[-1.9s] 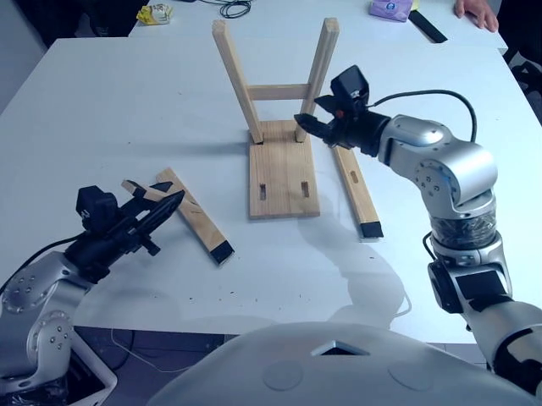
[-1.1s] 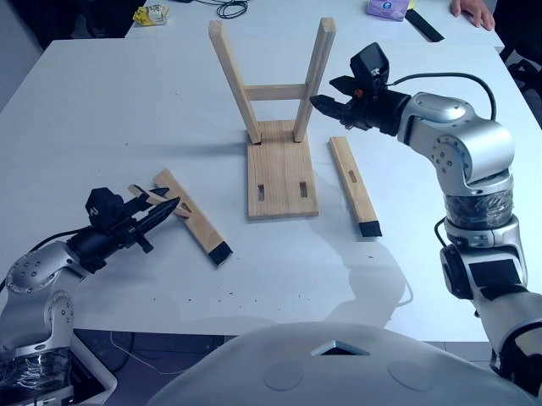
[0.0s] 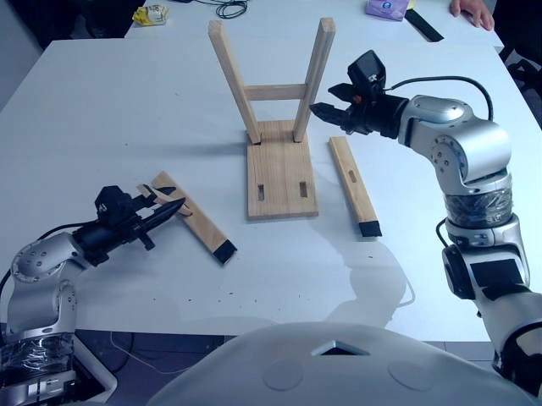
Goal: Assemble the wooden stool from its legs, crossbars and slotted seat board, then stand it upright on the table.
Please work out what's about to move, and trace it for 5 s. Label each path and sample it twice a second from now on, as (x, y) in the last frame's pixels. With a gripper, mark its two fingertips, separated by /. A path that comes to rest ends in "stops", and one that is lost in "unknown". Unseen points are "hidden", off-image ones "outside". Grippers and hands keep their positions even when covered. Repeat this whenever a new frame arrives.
short wooden crossbar: (165, 200) (191, 213) (199, 220) (206, 219) (209, 218) (188, 186) (177, 185) (179, 194) (168, 185) stops
wooden leg with black tip: (195, 217) (219, 229) (220, 243) (219, 243) (220, 242) (203, 210) (197, 206) (202, 211) (192, 205) stops
left gripper: (176, 188)/(185, 198) (205, 200)/(213, 212) (213, 210)/(218, 223) (222, 211)/(225, 227) (225, 211)/(229, 226) (200, 179)/(207, 193) (185, 179)/(200, 196) (180, 184)/(203, 207) (135, 116)/(177, 134) (104, 101)/(146, 105) (91, 97)/(135, 93)
right gripper: (309, 107)/(328, 90) (308, 107)/(327, 90) (309, 114)/(329, 100) (318, 123)/(340, 112) (318, 118)/(339, 108) (313, 112)/(334, 102) (313, 112)/(333, 101) (313, 121)/(333, 111) (313, 126)/(335, 117) (304, 121)/(325, 111) (300, 120)/(319, 108)

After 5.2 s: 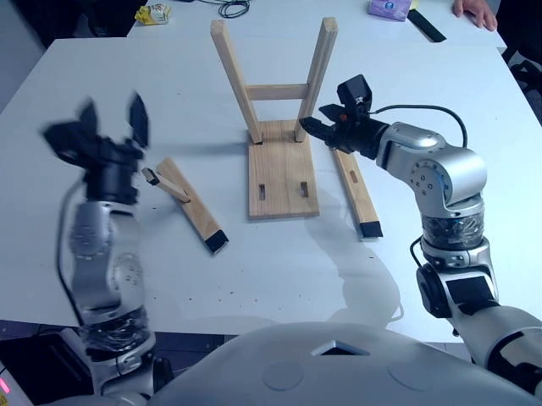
short wooden crossbar: (168, 185) (178, 182) (178, 182) (178, 182) (178, 182) (176, 181) (172, 176) (180, 174) (176, 173) (146, 182) (134, 103)
wooden leg with black tip: (192, 205) (194, 202) (194, 202) (194, 202) (194, 202) (193, 201) (191, 198) (190, 197) (183, 198) (149, 204) (172, 116)
left gripper: (91, 99)/(135, 92) (42, 62)/(88, 45) (91, 105)/(134, 92) (139, 149)/(180, 138) (188, 193)/(225, 185) (181, 197)/(211, 188) (178, 193)/(199, 183) (184, 195)/(205, 184) (178, 203)/(196, 196) (143, 207)/(160, 203) (164, 127)/(186, 118)
right gripper: (299, 120)/(318, 108) (296, 111)/(317, 100) (302, 121)/(322, 109) (308, 131)/(327, 119) (313, 140)/(333, 129) (313, 140)/(331, 127) (301, 134)/(320, 122) (296, 134)/(316, 124) (298, 130)/(319, 123) (302, 124)/(324, 118) (298, 114)/(320, 103)

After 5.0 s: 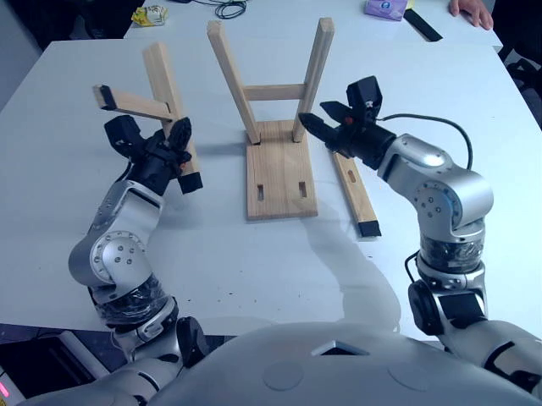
short wooden crossbar: (134, 103) (143, 73) (153, 43) (158, 16) (163, 14) (172, 18) (185, 13) (203, 4) (264, 9) (319, 43) (303, 105)
wooden leg with black tip: (172, 116) (210, 94) (248, 72) (279, 52) (289, 52) (297, 57) (304, 53) (310, 47) (332, 38) (378, 54) (361, 88)
left gripper: (164, 127)/(186, 118) (198, 99)/(224, 99) (231, 71)/(262, 81) (260, 43)/(295, 61) (269, 41)/(308, 58) (278, 49)/(317, 66) (284, 46)/(317, 64) (290, 39)/(313, 59) (250, 97)/(269, 123) (167, 128)/(193, 132) (168, 131)/(195, 129)
right gripper: (298, 114)/(320, 103) (302, 73)/(310, 66) (306, 33)/(300, 29) (313, 0)/(294, 0) (307, 0)/(289, 3) (284, 0)/(282, 9) (284, 0)/(289, 8) (298, 0)/(303, 0) (320, 3)/(329, 1) (346, 28)/(356, 16) (322, 99)/(331, 81)

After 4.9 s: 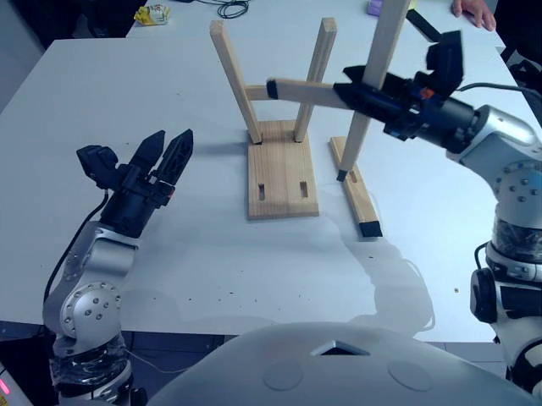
short wooden crossbar: (313, 93) (282, 130) (271, 145) (270, 150) (269, 155) (269, 156) (273, 150) (280, 155) (279, 169) (274, 170) (270, 170)
wooden leg with black tip: (373, 74) (335, 117) (320, 135) (318, 142) (319, 148) (320, 149) (324, 145) (334, 152) (338, 167) (333, 167) (328, 167)
left gripper: (163, 130)/(191, 129) (174, 124)/(202, 121) (175, 115)/(205, 115) (177, 115)/(207, 114) (179, 113)/(208, 113) (181, 115)/(209, 114) (182, 119)/(210, 118) (179, 122)/(207, 121) (173, 127)/(202, 125) (172, 131)/(201, 128) (171, 135)/(200, 131)
right gripper: (333, 86)/(343, 69) (300, 128)/(305, 107) (288, 148)/(291, 125) (287, 155)/(289, 132) (288, 161)/(290, 137) (288, 163)/(291, 138) (291, 159)/(294, 134) (300, 166)/(302, 142) (302, 182)/(303, 158) (297, 184)/(299, 159) (292, 185)/(294, 160)

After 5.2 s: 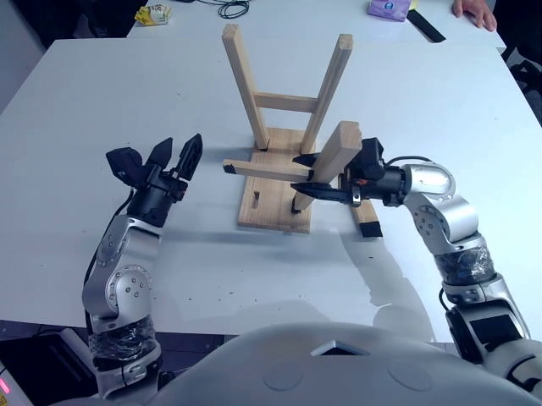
wooden leg with black tip: (326, 167) (327, 165) (329, 163) (319, 165) (316, 161) (317, 168) (324, 172) (325, 170) (324, 167) stops
slotted seat board with two legs attached: (282, 139) (282, 137) (283, 136) (284, 132) (284, 133) (283, 133) (286, 138) (287, 136) (287, 133) stops
left gripper: (171, 137)/(200, 133) (166, 143)/(195, 137) (161, 148)/(189, 141) (160, 151)/(188, 144) (161, 152)/(189, 144) (162, 150)/(190, 142) (164, 148)/(193, 140) (165, 149)/(193, 141) (164, 152)/(192, 143) (164, 154)/(191, 144) (132, 153)/(159, 134)
right gripper: (290, 185)/(292, 160) (291, 182)/(294, 158) (293, 180)/(296, 156) (285, 181)/(289, 158) (284, 176)/(288, 155) (284, 185)/(288, 161) (290, 190)/(293, 167) (303, 186)/(309, 162) (317, 182)/(327, 155) (331, 177)/(345, 148) (335, 176)/(359, 155)

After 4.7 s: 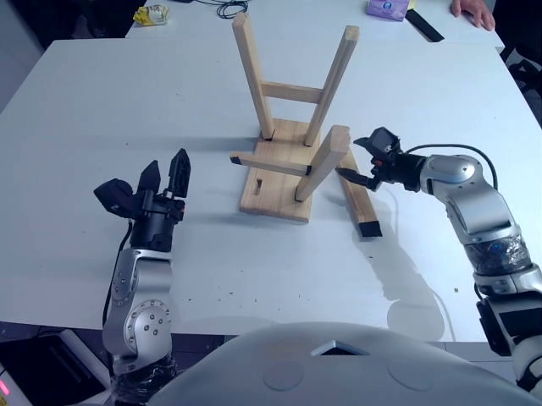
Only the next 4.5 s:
wooden leg with black tip: (356, 186) (356, 186) (356, 186) (357, 185) (382, 161) (344, 58) (319, 30) (301, 60) (300, 78) (296, 84)
left gripper: (156, 160)/(183, 148) (116, 148)/(142, 125) (105, 90)/(140, 66) (102, 63)/(141, 38) (107, 40)/(145, 14) (185, 11)/(229, 4) (231, 0)/(275, 0) (238, 0)/(281, 0) (254, 0)/(296, 0) (252, 0)/(292, 0)
right gripper: (335, 169)/(353, 141) (335, 181)/(362, 165) (343, 189)/(369, 182) (346, 184)/(366, 178) (370, 158)/(391, 155) (327, 45)/(342, 44) (299, 12)/(318, 5) (288, 68)/(304, 41) (288, 91)/(304, 58) (278, 94)/(299, 63)

